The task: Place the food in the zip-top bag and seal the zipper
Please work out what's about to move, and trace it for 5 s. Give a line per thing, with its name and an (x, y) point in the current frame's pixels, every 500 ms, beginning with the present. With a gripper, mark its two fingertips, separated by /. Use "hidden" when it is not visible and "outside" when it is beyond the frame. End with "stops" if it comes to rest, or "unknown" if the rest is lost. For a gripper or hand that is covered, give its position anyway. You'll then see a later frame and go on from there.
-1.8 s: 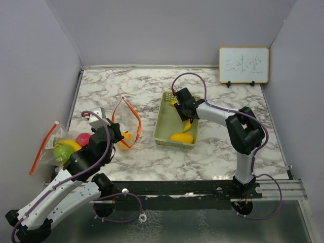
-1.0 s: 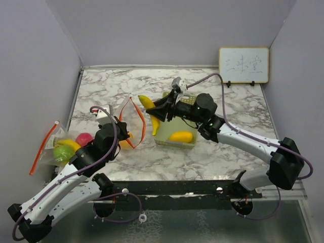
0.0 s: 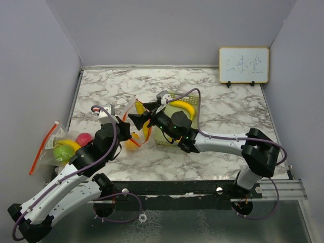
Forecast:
clear zip-top bag with orange zipper: (135, 126) (135, 126) (136, 127) (136, 127) (136, 127) (137, 127) (138, 129) (138, 131) stops
yellow banana: (143, 119) (134, 129) (135, 129) stops
yellow banana: (184, 108) hidden hidden (186, 108) (176, 100) (149, 112) (141, 120) (140, 131) (140, 136) stops
yellow mango: (181, 137) (181, 136) (181, 137) (181, 135) (180, 134) (179, 134) (179, 134) (180, 134) (180, 134) (183, 136) (174, 127)
orange bell pepper: (131, 142) (130, 145) (129, 145) (129, 145) (129, 145) (129, 146) (130, 147) (129, 148) stops
robot's right gripper: (129, 114)/(143, 104) (164, 93)/(181, 87) (174, 111)/(188, 102) (184, 109)/(192, 104) (182, 107)/(186, 105) (149, 117)/(150, 113) (132, 118)/(135, 114) (148, 111)/(163, 103) (175, 120)/(192, 114) (174, 137)/(189, 128) (177, 135)/(187, 130)

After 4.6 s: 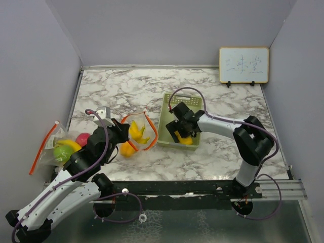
clear zip-top bag with orange zipper: (139, 134) (138, 134) (139, 135) (139, 135) (140, 136) (142, 137) (142, 137) (141, 137) (141, 132) (147, 129) (162, 153)
yellow banana: (136, 131) (136, 131) (137, 132) (138, 132) (139, 133) (140, 134) (139, 134) (139, 135) (140, 130) (140, 118) (149, 151)
yellow banana: (140, 137) (139, 138) (140, 138) (140, 138) (140, 137) (140, 137) (139, 138) (139, 138) hidden (138, 123) (146, 157)
yellow mango: (183, 137) (172, 125) (158, 124) (146, 129) (146, 129) (147, 134) (148, 136) (147, 138) (147, 138) (157, 133) (169, 165)
orange bell pepper: (128, 149) (127, 149) (128, 150) (130, 150) (130, 150) (130, 150) (129, 150) (130, 151) (135, 146) (148, 139) (159, 167)
robot's left gripper: (128, 124)/(128, 124) (128, 125)/(128, 125) (131, 124)/(131, 124) (133, 124)/(134, 124) (134, 125)/(134, 125) (134, 124)/(134, 124) (133, 125)/(134, 125) (134, 125)/(134, 125) (124, 122)/(141, 127) (125, 117)/(140, 135) (145, 118)/(155, 141)
robot's right gripper: (175, 140)/(189, 131) (174, 127)/(184, 121) (144, 132)/(149, 124) (137, 129)/(147, 123) (135, 123)/(151, 115) (134, 99)/(154, 98) (144, 109)/(158, 109) (144, 116)/(146, 116) (140, 102)/(141, 101) (143, 112)/(143, 111) (150, 131)/(150, 128)

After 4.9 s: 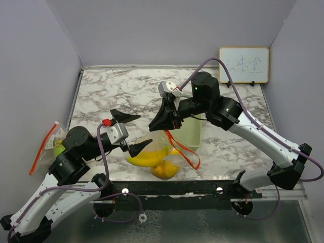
clear zip-top bag with orange zipper: (162, 155) (161, 144) (158, 145) (158, 147) (158, 144) (158, 143) (158, 145) (146, 147) (130, 143) (117, 143) (106, 147)
yellow banana: (149, 154) (145, 137) (144, 145) (144, 150) (143, 148) (143, 147) (144, 149) (132, 152) (115, 150) (118, 153) (112, 156)
yellow banana: (146, 160) (144, 141) (143, 148) (143, 155) (142, 154) (143, 153) (146, 155) (135, 159) (118, 157) (114, 156) (108, 159)
yellow mango: (169, 170) (167, 144) (166, 151) (167, 156) (166, 153) (167, 149) (170, 148) (157, 150) (141, 147) (127, 140) (120, 143)
orange bell pepper: (159, 171) (159, 151) (156, 154) (156, 160) (156, 157) (157, 153) (160, 153) (148, 159) (133, 157) (127, 151) (123, 150)
robot's left gripper: (142, 117)/(153, 139) (156, 123)/(163, 144) (165, 135)/(165, 135) (157, 132)/(157, 133) (159, 132)/(159, 132) (155, 126)/(159, 135) (161, 129)/(161, 129) (146, 128)/(147, 128) (115, 118)/(115, 118) (111, 111)/(128, 114) (120, 111)/(141, 109)
robot's right gripper: (150, 128)/(149, 126) (152, 135)/(151, 133) (155, 133)/(154, 129) (165, 133)/(165, 115) (155, 126)/(155, 121) (155, 126)/(154, 124) (155, 129)/(155, 127) (158, 127)/(158, 125) (163, 128)/(163, 127) (162, 124)/(175, 111) (163, 118)/(179, 110)

